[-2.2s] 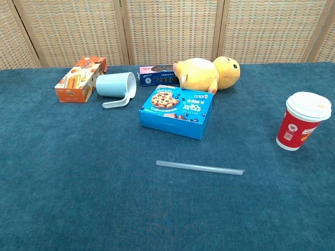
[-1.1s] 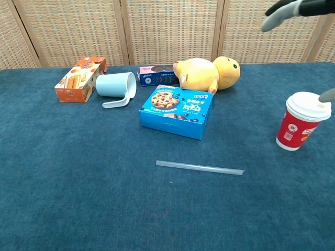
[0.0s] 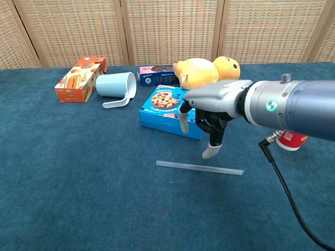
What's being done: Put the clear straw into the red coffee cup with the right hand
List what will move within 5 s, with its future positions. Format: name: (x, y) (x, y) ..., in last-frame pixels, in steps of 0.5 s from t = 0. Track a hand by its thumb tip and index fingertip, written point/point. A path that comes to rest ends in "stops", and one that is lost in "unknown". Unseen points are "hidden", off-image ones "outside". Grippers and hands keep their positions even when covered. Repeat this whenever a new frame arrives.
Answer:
clear plastic straw: (200, 167) (200, 167) (200, 167) (200, 168) (199, 168) (194, 159) (192, 107) (238, 39) (295, 27) (316, 41) (320, 48)
right robot hand: (204, 156)/(186, 132) (190, 160)/(183, 141) (179, 166)/(175, 150) (175, 171)/(173, 159) (175, 173)/(174, 166) (168, 167)/(168, 161) (169, 105)/(168, 100) (227, 27)/(225, 25) (294, 1)/(293, 0) (317, 9)/(316, 7) (321, 21)/(318, 17)

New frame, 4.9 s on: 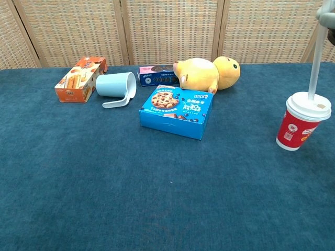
clear plastic straw: (319, 47) (323, 51) (323, 53) (324, 55) (323, 58) (319, 64) (319, 72) (317, 84) (314, 87) (312, 90) (325, 103)
right robot hand: (320, 19)/(317, 15) (324, 26)/(321, 21) (322, 31)/(320, 26) (322, 32)/(320, 28) (320, 36)/(317, 32) (316, 41)/(313, 37) (314, 49)/(311, 45) (313, 62)/(310, 58) (312, 74)/(309, 69) (312, 77)/(309, 73) (311, 90)/(312, 77)

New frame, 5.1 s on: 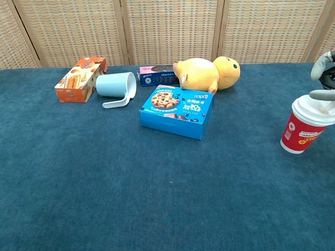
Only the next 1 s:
right robot hand: (310, 94)/(314, 78) (321, 88)/(312, 59) outside

